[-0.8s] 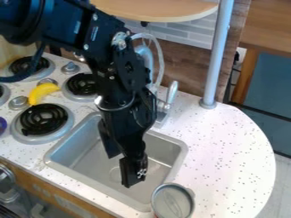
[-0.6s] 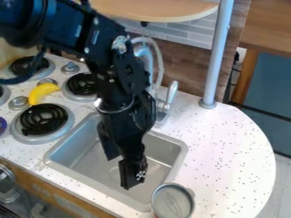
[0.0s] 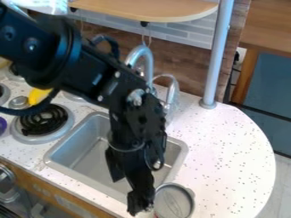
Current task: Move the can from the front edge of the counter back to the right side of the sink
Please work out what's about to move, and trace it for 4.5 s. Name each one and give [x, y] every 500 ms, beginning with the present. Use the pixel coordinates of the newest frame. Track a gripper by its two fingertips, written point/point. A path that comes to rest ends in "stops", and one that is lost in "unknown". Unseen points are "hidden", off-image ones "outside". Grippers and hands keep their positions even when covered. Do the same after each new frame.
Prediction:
tin can: [172, 211] [172, 211] [172, 211] hidden hidden [201, 196] [209, 186] [216, 175] [217, 166] [217, 156]
black robot gripper: [116, 181]/[132, 214] [116, 205]/[134, 216] outside outside outside [170, 211]/[194, 216] [177, 200]/[200, 214] [183, 190]/[205, 209] [182, 180]/[205, 196] [182, 169]/[205, 183]

